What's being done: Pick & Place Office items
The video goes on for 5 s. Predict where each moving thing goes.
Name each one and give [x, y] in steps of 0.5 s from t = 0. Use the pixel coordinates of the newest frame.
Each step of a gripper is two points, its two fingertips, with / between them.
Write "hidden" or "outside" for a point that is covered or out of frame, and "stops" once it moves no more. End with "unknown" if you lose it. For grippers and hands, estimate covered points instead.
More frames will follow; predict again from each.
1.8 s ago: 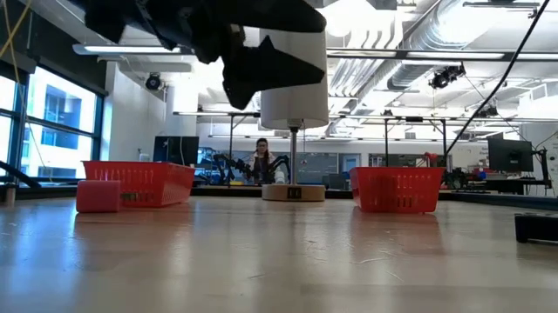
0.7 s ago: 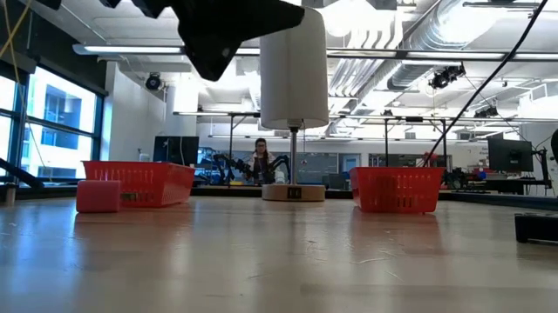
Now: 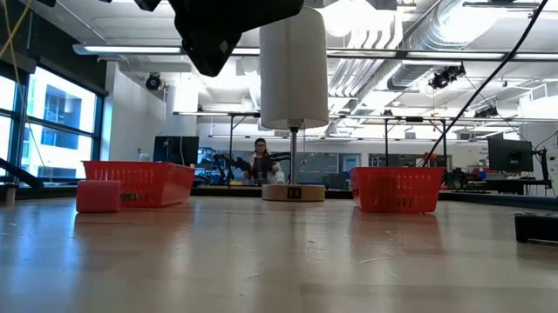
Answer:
black stapler: [542, 228] [542, 228] [540, 228] [538, 228] [536, 229] [535, 229] [504, 187] [436, 135] [402, 123] [380, 121] [365, 119]
robot's left gripper: [300, 2]/outside [300, 2]/outside [303, 6]/outside [304, 4]/outside [298, 16]/outside [300, 15]/outside [314, 38]/[284, 41] [328, 109]/[330, 93] [331, 113]/[337, 100] [332, 116]/[340, 110] [334, 123]/[341, 122]
robot's right gripper: outside outside outside outside/[529, 245] [556, 269]/[518, 250] [556, 262]/[530, 252] [538, 173]/[502, 188] [422, 142]/[405, 149] [374, 123]/[366, 123] [355, 129]/[350, 127] [349, 120]/[345, 120]

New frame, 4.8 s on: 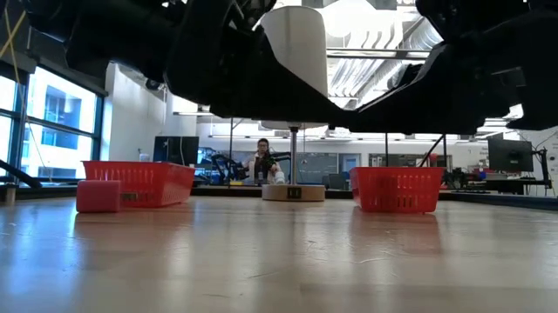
black stapler: [366, 120] [364, 118] [362, 117] [360, 115] [357, 111] [341, 103] [242, 110] [144, 117] [131, 132] [139, 150] [147, 167]
robot's left gripper: [332, 118]/[338, 116] [339, 122]/[347, 123] [341, 112]/[348, 112] [341, 113]/[346, 113] [340, 113]/[346, 109] [317, 106]/[323, 94] [200, 93]/[208, 85] [121, 112]/[132, 110] [105, 130]/[118, 132] [111, 132]/[124, 136] [121, 138]/[135, 141]
robot's right gripper: [350, 125]/[346, 124] [348, 114]/[343, 115] [350, 119]/[345, 119] [351, 120]/[345, 120] [356, 117]/[345, 121] [411, 73]/[380, 76] [433, 70]/[396, 70] [416, 111]/[385, 106] [400, 128]/[371, 127] [395, 129]/[369, 128] [397, 132]/[370, 129]

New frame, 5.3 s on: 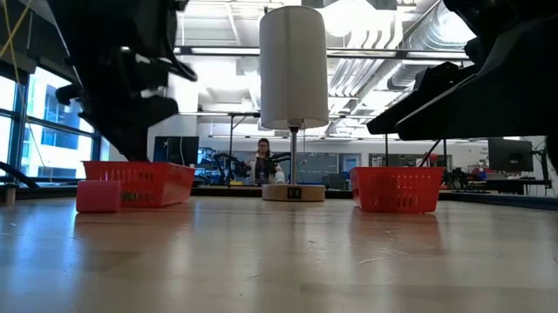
pink plug adapter: [99, 197] [99, 197] [99, 197] [99, 197] [99, 197] [99, 197] [101, 197] [104, 197] [108, 197] [116, 197] [124, 197]
robot's left gripper: [129, 151]/[141, 156] [129, 155]/[145, 163] [132, 149]/[147, 155] [109, 131]/[120, 129] [79, 129]/[90, 124] [87, 149]/[95, 147] [90, 150]/[102, 147] [79, 168]/[93, 171] [70, 192]/[86, 202] [106, 182]/[121, 193] [124, 185]/[143, 192]
robot's right gripper: [396, 131]/[370, 130] [397, 133]/[370, 131] [397, 133]/[371, 131] [397, 133]/[371, 131] [402, 133]/[371, 133] [408, 140]/[373, 137] [408, 141]/[373, 138] [414, 143]/[374, 140] [406, 143]/[371, 141] stops

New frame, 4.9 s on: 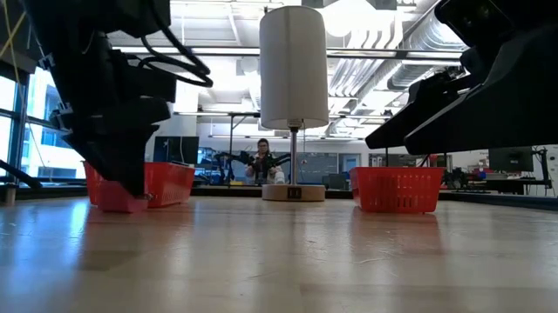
pink plug adapter: [123, 197] [130, 197] [133, 197] [150, 181] [213, 106] [232, 78] [246, 87] [263, 92] [272, 92] [277, 93] [282, 99]
robot's left gripper: [120, 185]/[139, 193] [118, 206]/[136, 216] [119, 212]/[134, 221] [126, 209]/[138, 216] [205, 144]/[210, 133] [235, 101]/[235, 95] [244, 111]/[245, 106] [262, 114]/[264, 114] [269, 108]/[270, 111] [273, 111]/[274, 115] [281, 112]/[285, 119]
robot's right gripper: [403, 145]/[368, 144] [408, 147]/[370, 146] [407, 146]/[369, 146] [407, 146]/[369, 145] [405, 129]/[370, 146] [354, 81]/[356, 162] [298, 29]/[306, 119] [267, 51]/[286, 127] [264, 61]/[284, 131] [263, 63]/[284, 131] [264, 70]/[286, 135]

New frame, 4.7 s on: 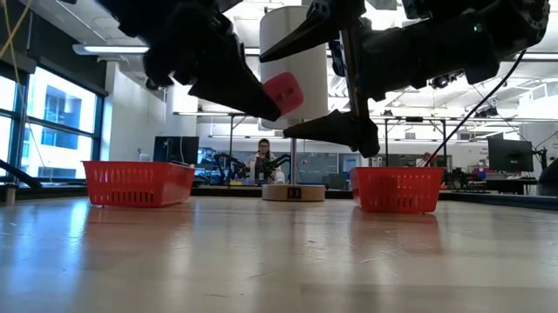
pink plug adapter: [280, 95] [283, 101] [287, 108] [288, 113] [288, 114] [290, 114] [291, 114] [315, 105] [355, 88] [375, 96] [373, 152]
robot's left gripper: [277, 111]/[278, 117] [282, 114]/[285, 122] [281, 124]/[284, 135] [284, 119]/[288, 130] [283, 120]/[287, 131] [284, 119]/[287, 130] [287, 116]/[291, 131] [292, 52]/[302, 50] [287, 29]/outside [285, 50]/[289, 18] [270, 75]/[270, 49]
robot's right gripper: [263, 63]/[284, 131] [266, 78]/[286, 133] [273, 98]/[281, 120] [272, 94]/[284, 128] [273, 100]/[282, 124] [274, 101]/[282, 124] [275, 103]/[283, 125] [280, 64]/[285, 88] [353, 50]/[358, 64] [368, 100]/[375, 103] [368, 162]/[377, 159]

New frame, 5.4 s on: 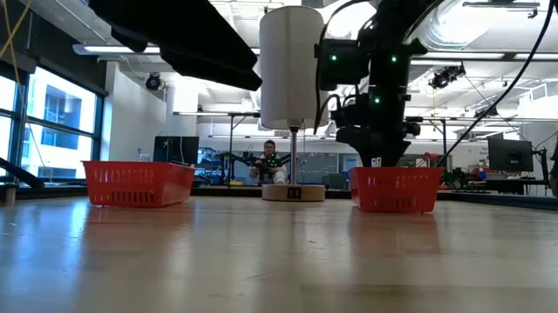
pink plug adapter: [375, 179] [375, 179] [375, 179] [375, 184] [376, 190] stops
robot's left gripper: [261, 84]/[257, 64] [258, 88]/[255, 68] [258, 88]/[255, 68] [256, 87]/[251, 65] [251, 83]/[241, 58] [194, 99]/[137, 100] [28, 108]/outside outside outside outside outside
robot's right gripper: [372, 186]/[382, 182] [370, 187]/[381, 182] [370, 173]/[381, 170] [366, 174]/[381, 171] [355, 117]/[373, 123] [405, 17]/[416, 44] outside/[441, 19] outside outside outside outside

